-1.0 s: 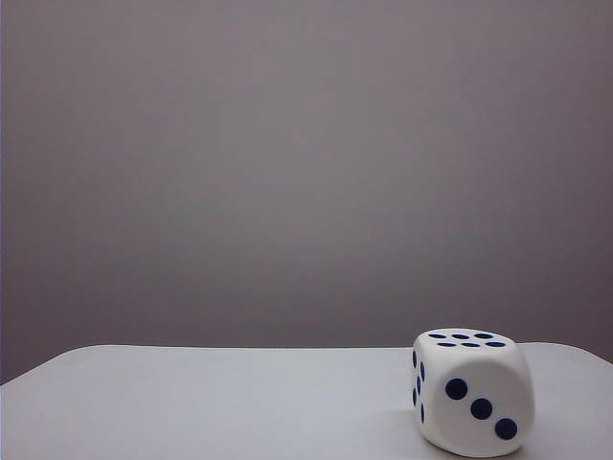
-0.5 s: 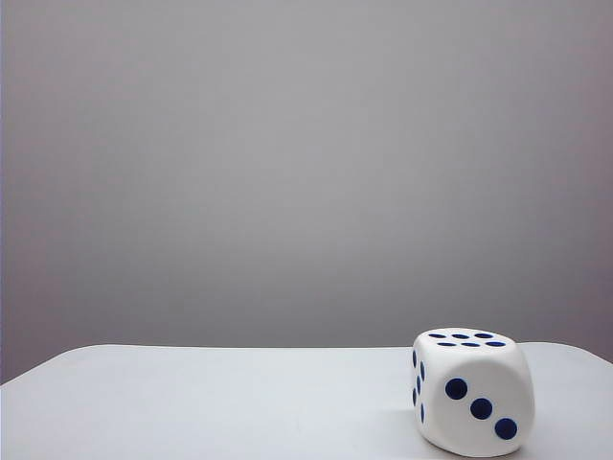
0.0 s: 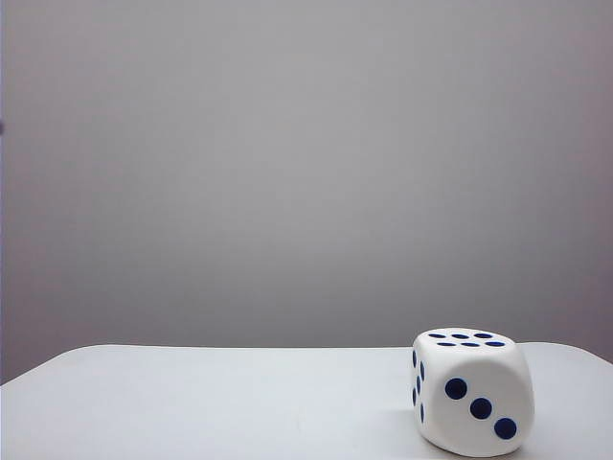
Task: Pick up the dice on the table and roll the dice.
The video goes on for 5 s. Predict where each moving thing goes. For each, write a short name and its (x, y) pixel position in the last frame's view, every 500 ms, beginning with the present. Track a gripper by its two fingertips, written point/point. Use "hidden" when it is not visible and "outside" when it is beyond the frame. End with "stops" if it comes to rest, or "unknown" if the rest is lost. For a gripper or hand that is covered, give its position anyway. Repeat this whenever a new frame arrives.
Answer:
large white dice: (472, 392) (472, 392) (472, 392) (473, 392) (454, 343) (404, 243) (406, 230) (507, 334) (506, 339) stops
robot's left gripper: outside/(1, 131) (142, 108)/(143, 107) (215, 167)/(227, 157) (221, 161)/(237, 143) (217, 162)/(253, 124) (221, 150)/(258, 111) (228, 132)/(265, 95) (228, 131)/(265, 95) (229, 137)/(258, 106) (164, 114)/(172, 110) (76, 32)/(78, 31)
robot's right gripper: outside (556, 201)/(560, 202) (465, 274)/(528, 307) (446, 330)/(513, 361) (462, 343)/(468, 346) (415, 227)/(419, 230) outside (461, 36)/(503, 62) (541, 117)/(583, 131) (582, 83)/outside outside

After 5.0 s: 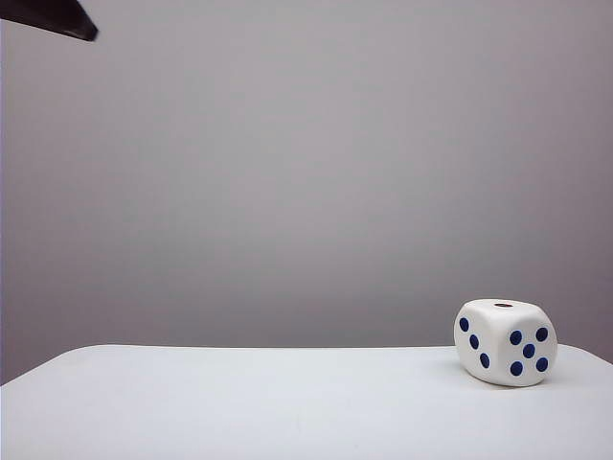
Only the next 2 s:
robot's left gripper: (87, 34)/(89, 33) outside outside outside outside

